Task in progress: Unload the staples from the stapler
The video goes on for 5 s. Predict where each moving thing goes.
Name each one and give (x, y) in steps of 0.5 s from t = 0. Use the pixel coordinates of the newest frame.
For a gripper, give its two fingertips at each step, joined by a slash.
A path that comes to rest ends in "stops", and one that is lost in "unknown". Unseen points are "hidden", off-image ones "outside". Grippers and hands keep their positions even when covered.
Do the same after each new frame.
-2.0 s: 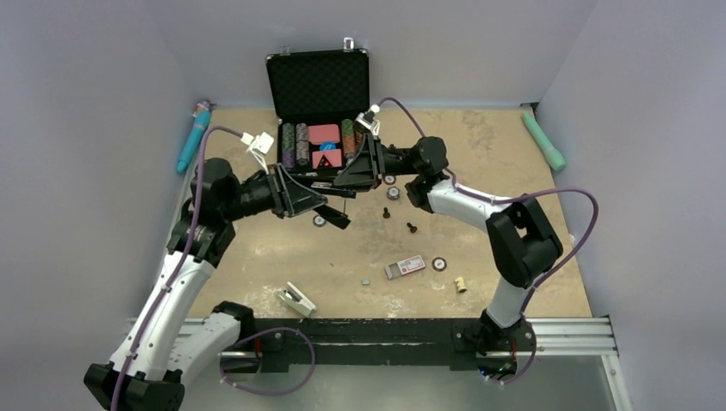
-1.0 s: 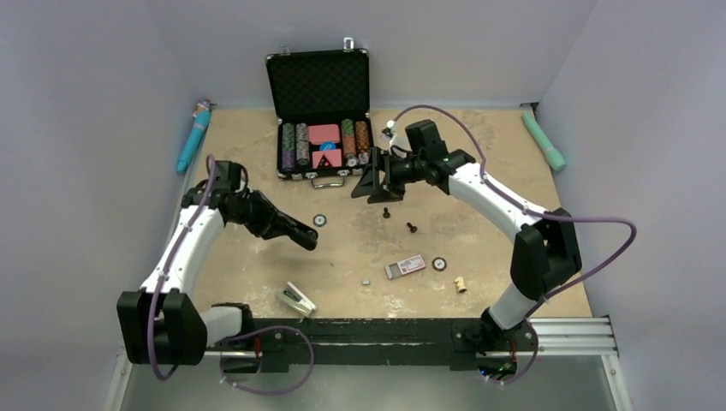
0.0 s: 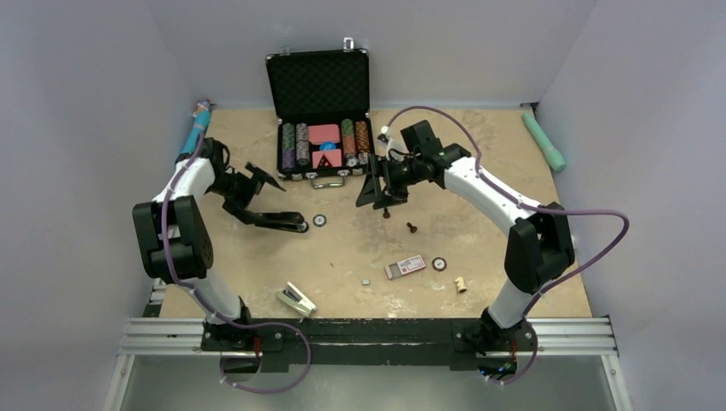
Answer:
pale green and white stapler: (296, 300) (296, 300) (296, 300) (296, 300) (293, 300) (288, 300) (292, 294) (301, 285) (306, 279) stops
robot's left gripper: (269, 220)/(284, 191) (252, 224)/(273, 196) (238, 261)/(266, 240) (235, 267)/(265, 247) stops
robot's right gripper: (357, 205)/(373, 207) (326, 246)/(343, 235) (301, 275)/(317, 260) (299, 288)/(309, 277) (299, 293)/(308, 283) (293, 291)/(299, 284) (290, 291)/(292, 289) (333, 266)/(333, 266) (305, 270)/(318, 257) (306, 279)/(319, 269) (310, 273)/(311, 273)

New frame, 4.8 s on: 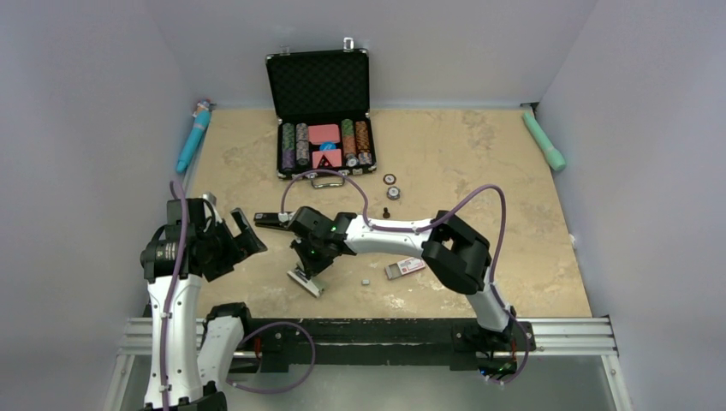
pale green and white stapler: (306, 279) (311, 274) (300, 240) (287, 225) (289, 221) (294, 219) (299, 215) (306, 213) stops
robot's left gripper: (234, 267)/(265, 247) (240, 266)/(270, 247) (262, 243)/(282, 226) (267, 215)/(279, 205) (280, 217)/(287, 211) (284, 212)/(291, 207) (294, 212)/(300, 206) stops
robot's right gripper: (311, 273)/(311, 272) (316, 266)/(317, 265) (304, 234)/(305, 233) (289, 216)/(291, 215) (292, 213)/(293, 213) (306, 210)/(318, 207) (347, 198)/(353, 197) (351, 194)/(350, 194) (340, 191)/(339, 194) (317, 189)/(318, 194) (302, 186)/(306, 188)

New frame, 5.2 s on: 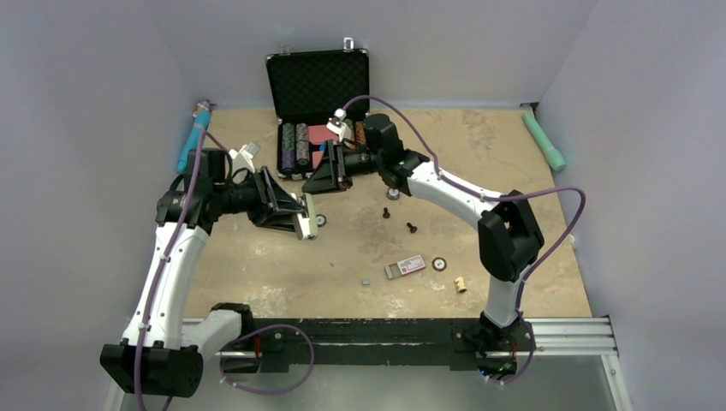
pale green and white stapler: (305, 217) (304, 217) (300, 216) (298, 220) (293, 217) (283, 196) (286, 210) (283, 230) (276, 254) (272, 270) (272, 270)
robot's left gripper: (299, 213)/(304, 207) (298, 213)/(304, 208) (294, 210)/(301, 204) (291, 215)/(298, 209) (283, 212)/(291, 207) (275, 190)/(283, 185) (279, 208)/(287, 203) (262, 233)/(272, 228) (242, 259)/(272, 242) (209, 261)/(234, 238) (255, 260)/(283, 246)
robot's right gripper: (303, 190)/(308, 192) (303, 191)/(310, 194) (299, 195)/(305, 197) (302, 200)/(303, 201) (312, 207)/(313, 207) (328, 235)/(328, 235) (331, 219)/(331, 219) (332, 215)/(332, 215) (329, 217)/(336, 216) (309, 214)/(319, 212) (322, 230)/(332, 228)

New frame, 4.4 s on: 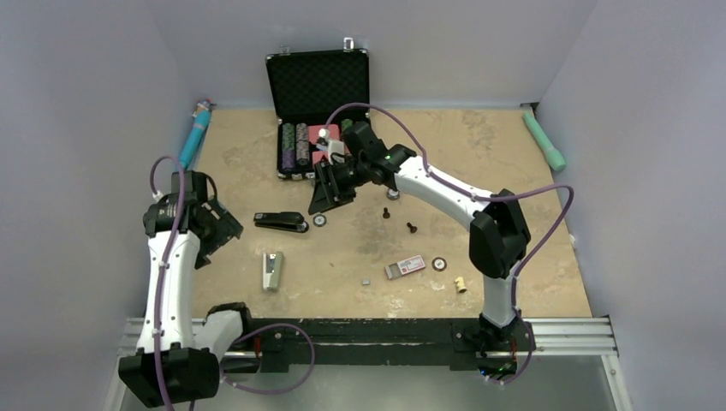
pale green and white stapler: (272, 270) (272, 270) (272, 270) (272, 270) (272, 270) (273, 270) (274, 263) (235, 252) hidden hidden hidden
robot's left gripper: (210, 260)/(236, 237) (251, 257)/(279, 242) (263, 275)/(292, 263) (273, 264)/(294, 257) (275, 254)/(293, 249) (277, 259)/(285, 257) (278, 251)/(279, 251) (234, 233)/(234, 232) (181, 234)/(181, 234) (162, 227)/(162, 227) (160, 241)/(160, 241)
robot's right gripper: (310, 212)/(319, 211) (322, 230)/(332, 229) (326, 233)/(337, 231) (328, 233)/(338, 231) (335, 236)/(345, 233) (336, 236)/(346, 233) (337, 236)/(347, 233) (339, 239)/(349, 236) (343, 243)/(353, 239) (349, 250)/(359, 247) (353, 246)/(362, 243)

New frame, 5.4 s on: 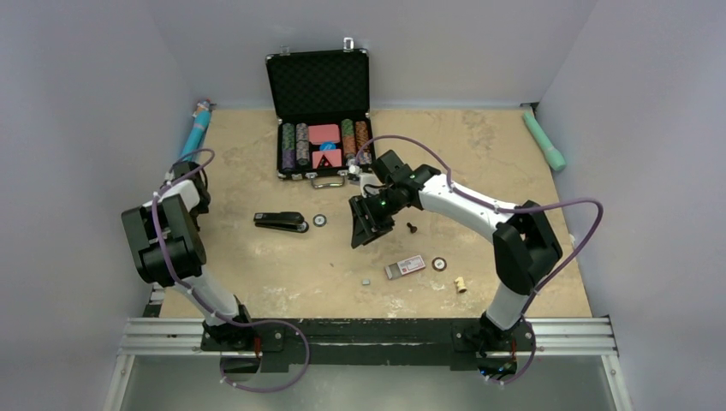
pale green and white stapler: hidden hidden hidden (246, 241) (275, 233) (319, 221) (359, 208) stops
robot's left gripper: (167, 245)/(167, 245) (194, 247)/(194, 247) (216, 239)/(216, 239) (244, 233)/(244, 233) (272, 237)/(272, 237) (330, 226)/(330, 226) (313, 207)/(313, 207) (301, 235)/(315, 233) (266, 232)/(300, 226) (215, 248)/(253, 237) (205, 255)/(242, 242)
robot's right gripper: (353, 245)/(362, 243) (353, 237)/(362, 235) (353, 233)/(362, 231) (357, 230)/(366, 228) (360, 226)/(369, 225) (361, 227)/(370, 226) (359, 222)/(368, 220) (358, 219)/(371, 217) (335, 227)/(350, 218) (309, 244)/(321, 234) (316, 254)/(328, 244)

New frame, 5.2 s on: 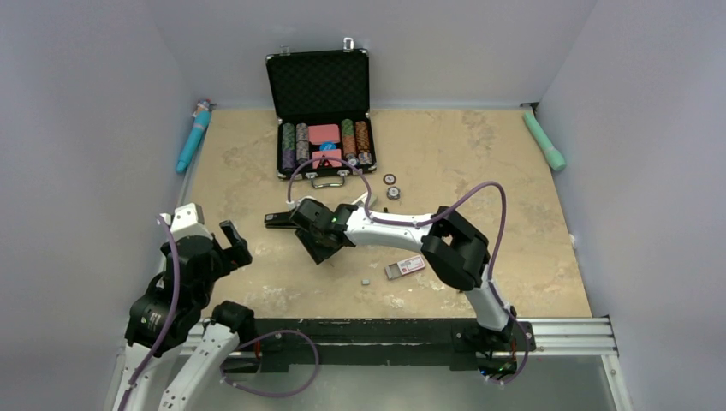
robot's right gripper: (318, 257)/(329, 249) (317, 257)/(326, 250) (318, 256)/(325, 251) (317, 255)/(324, 249) (319, 254)/(323, 251) (320, 243)/(324, 241) (355, 236)/(360, 234) (395, 271)/(400, 270) (391, 257)/(395, 256) (390, 269)/(395, 268) (390, 266)/(398, 266)

